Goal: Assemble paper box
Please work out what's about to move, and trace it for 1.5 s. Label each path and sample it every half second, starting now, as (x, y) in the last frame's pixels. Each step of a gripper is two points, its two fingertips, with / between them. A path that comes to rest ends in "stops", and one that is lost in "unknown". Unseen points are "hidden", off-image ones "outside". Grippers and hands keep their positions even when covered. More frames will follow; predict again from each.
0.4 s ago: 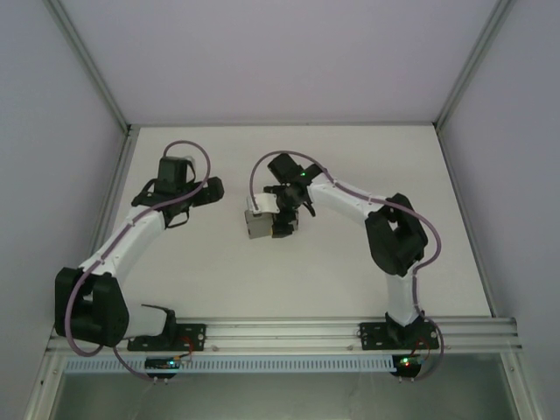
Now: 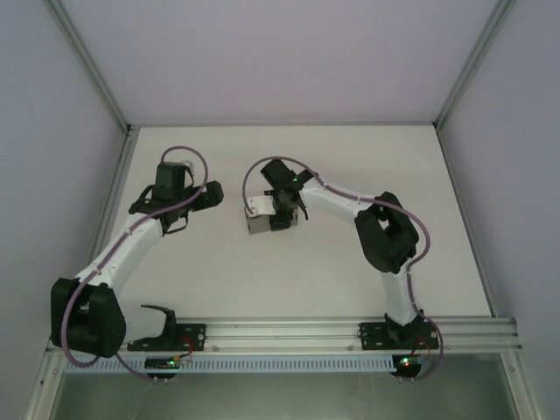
grey paper box: (270, 213) (279, 192) (281, 201) (282, 202)
robot's right gripper: (270, 223)/(267, 204) (278, 200)/(279, 183) (283, 219)/(286, 190) (297, 199)/(314, 173)

